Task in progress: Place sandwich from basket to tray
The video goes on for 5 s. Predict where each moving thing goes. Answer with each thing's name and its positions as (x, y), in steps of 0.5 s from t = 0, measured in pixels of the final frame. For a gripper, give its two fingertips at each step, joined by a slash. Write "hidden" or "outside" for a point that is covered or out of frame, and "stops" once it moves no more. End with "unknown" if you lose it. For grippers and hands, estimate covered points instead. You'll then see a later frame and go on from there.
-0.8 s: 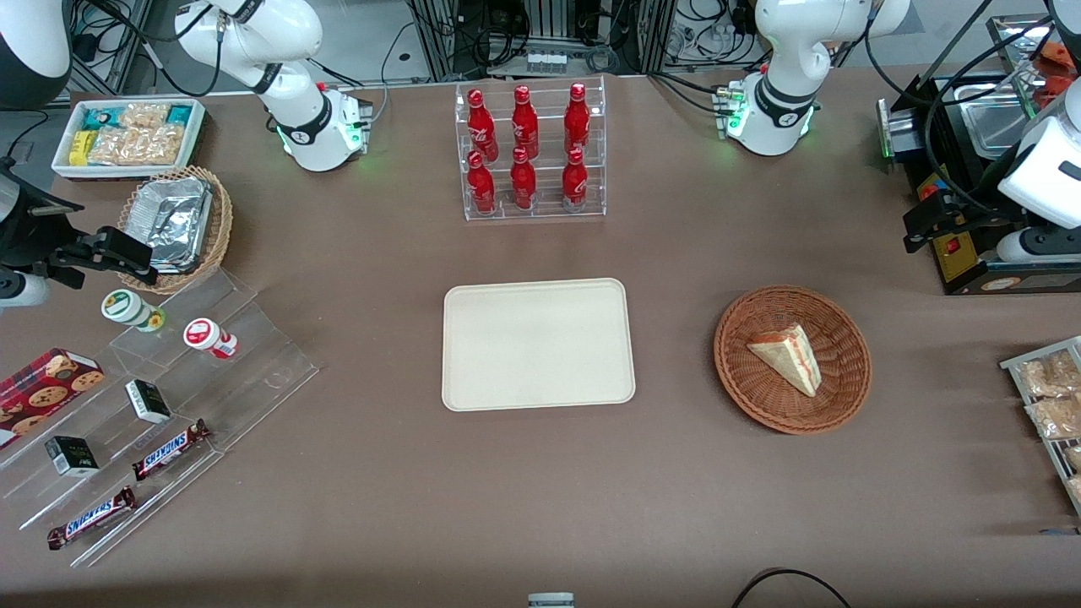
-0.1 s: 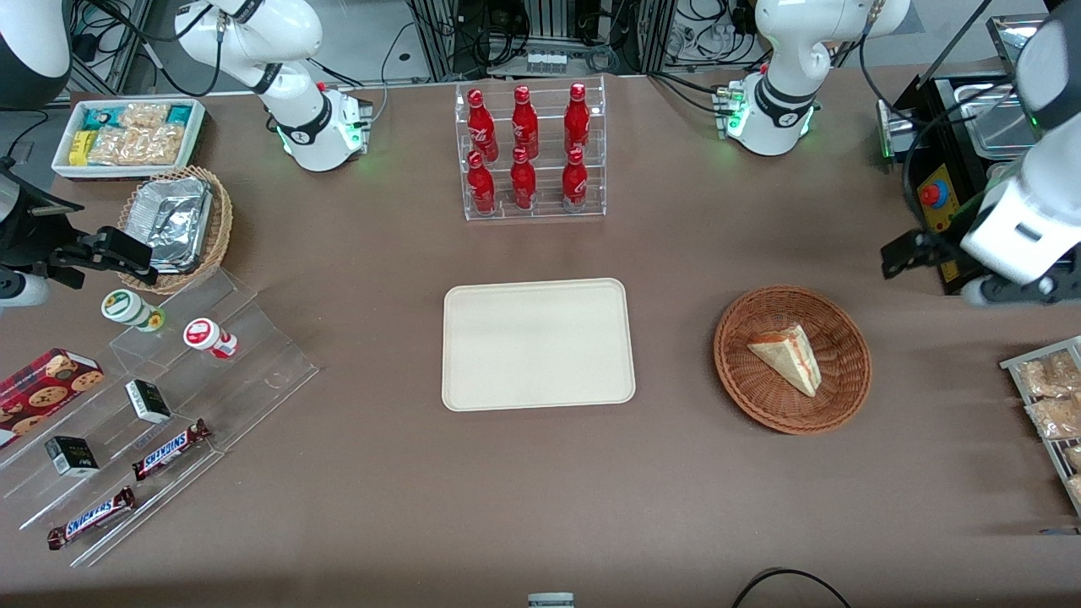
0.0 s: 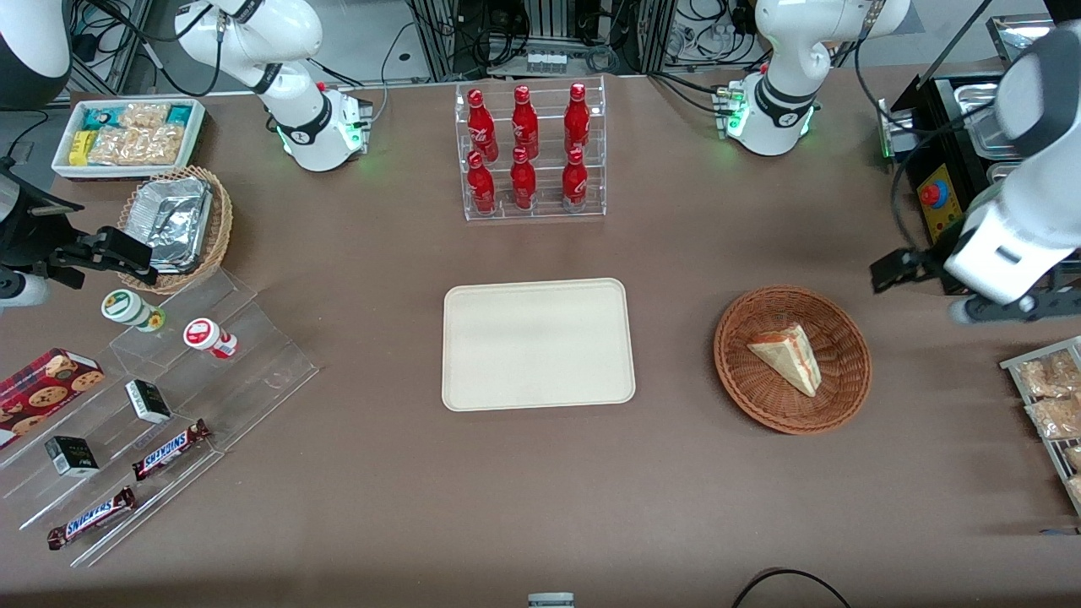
triangular sandwich: (789, 358) (789, 358) (789, 358) (789, 358) (789, 358) (801, 359) (814, 360) (762, 351) (657, 334) (579, 331) (559, 337)
gripper: (879, 285)/(944, 279) (828, 328)/(879, 313) (801, 347)/(840, 321) (782, 355)/(816, 328) (775, 357)/(807, 330) (778, 356)/(795, 342) (804, 354)/(815, 345) (759, 328)/(768, 324) (645, 303)/(653, 302) (575, 302)/(583, 302) (547, 322)/(554, 322)

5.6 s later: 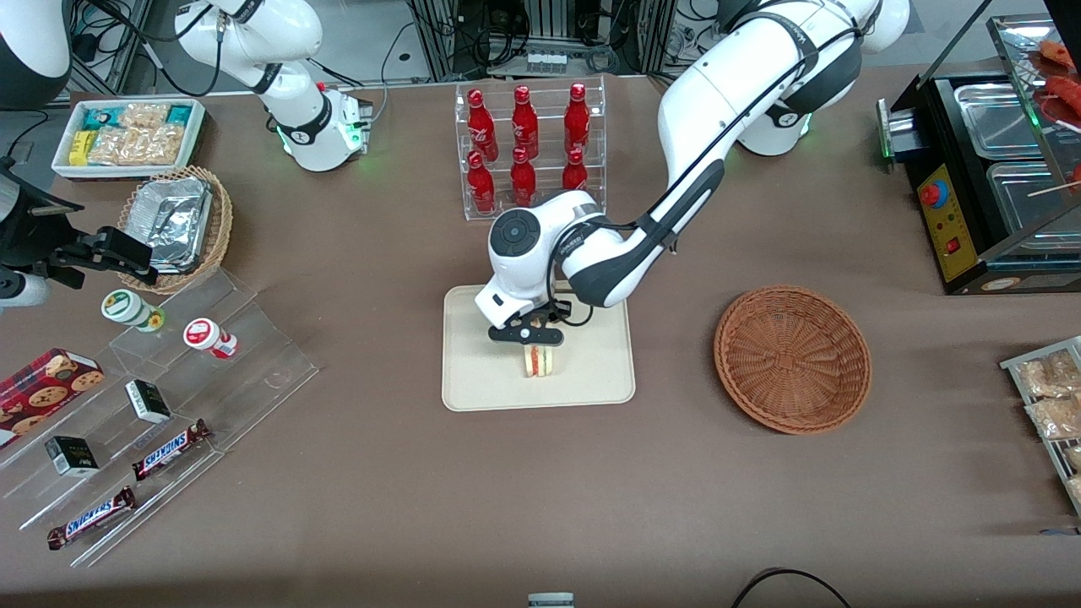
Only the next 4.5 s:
gripper: (536, 324)/(543, 325) (534, 326)/(543, 327) (522, 330)/(553, 329) (525, 343)/(573, 335) (586, 349)/(638, 330) (682, 330)/(741, 312) (778, 313)/(842, 300) (849, 277)/(919, 268) (896, 250)/(967, 247) (893, 225)/(963, 222)

